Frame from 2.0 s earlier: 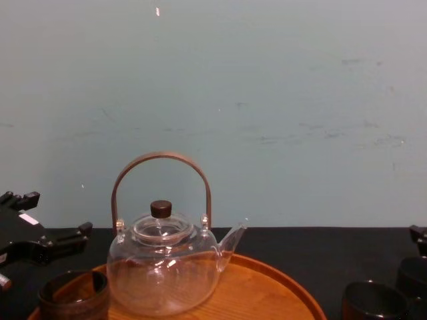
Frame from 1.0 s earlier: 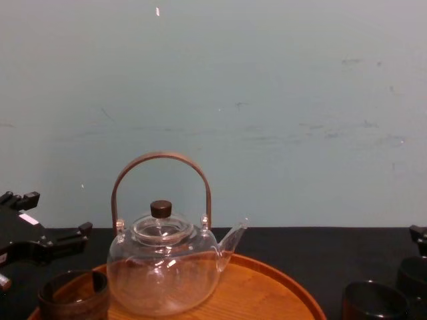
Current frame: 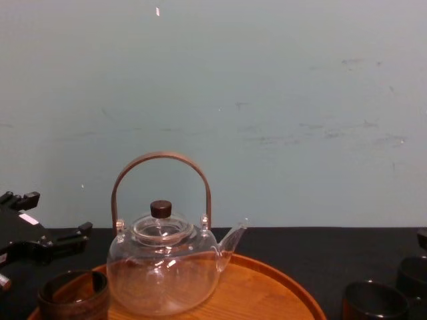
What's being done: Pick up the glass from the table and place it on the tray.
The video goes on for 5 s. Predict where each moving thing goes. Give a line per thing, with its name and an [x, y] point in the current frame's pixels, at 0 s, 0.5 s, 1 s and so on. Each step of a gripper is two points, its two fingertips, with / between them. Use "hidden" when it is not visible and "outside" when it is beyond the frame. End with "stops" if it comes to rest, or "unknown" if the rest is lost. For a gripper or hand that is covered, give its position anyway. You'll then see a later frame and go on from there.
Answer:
right gripper: [426, 252]/[419, 237] outside outside outside outside outside outside outside [372, 319]/[414, 292] [366, 317]/[407, 289] [359, 315]/[401, 287]

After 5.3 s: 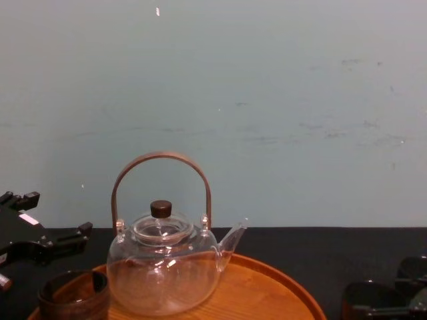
dark tinted glass: [374, 311] [374, 311] [374, 311] [374, 311] [364, 295] [351, 275] [324, 276] [288, 292] [261, 306] [249, 314] [247, 317]
right gripper: [356, 314]/[397, 286] [353, 315]/[393, 288] [350, 315]/[389, 290] [350, 315]/[388, 291] [341, 295]/[379, 270] [331, 271]/[368, 243] [304, 275]/[340, 242] [267, 300]/[302, 260] [239, 316]/[272, 280] [227, 319]/[259, 299] [225, 319]/[257, 308]

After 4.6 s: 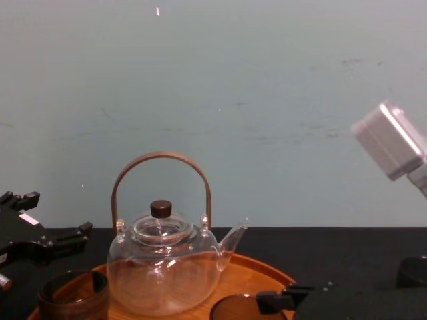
dark tinted glass: [248, 315] [247, 317] [247, 318] [245, 319] [241, 319] stops
right gripper: [225, 319]/[258, 302] [225, 319]/[257, 310] [225, 319]/[258, 313] [225, 319]/[259, 314] [224, 319]/[261, 313] [256, 319]/[291, 307] [322, 319]/[354, 289] outside outside outside outside

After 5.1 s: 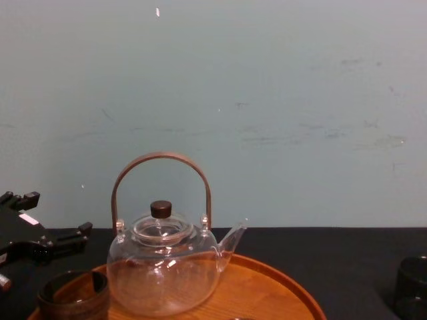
dark tinted glass: [418, 290] [418, 290] [418, 290] [416, 290] [416, 290] [416, 290] [398, 274] [381, 258] [364, 242] [324, 254] [284, 267]
right gripper: outside outside [403, 281]/[426, 260] [398, 281]/[426, 259] [396, 286]/[426, 264] [397, 287]/[426, 265] [379, 271]/[411, 249] [361, 255]/[395, 233] [342, 239]/[380, 217] [303, 252]/[339, 229] [264, 265]/[299, 240]

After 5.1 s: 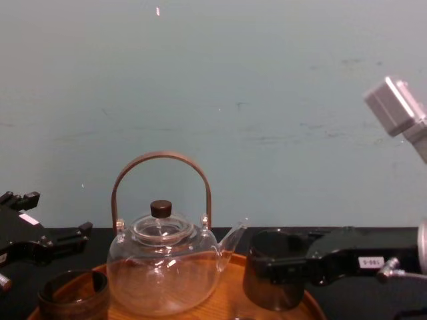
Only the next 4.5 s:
dark tinted glass: [276, 269] [275, 279] [274, 288] [272, 294] [270, 298] stops
right gripper: [256, 267]/[291, 243] [255, 278]/[289, 252] [253, 288]/[286, 262] [251, 293]/[286, 265] [250, 293]/[288, 264] [283, 287]/[317, 258] [354, 273]/[388, 246] [388, 244]/[394, 228] [407, 228]/[397, 219] [404, 233]/[394, 223]

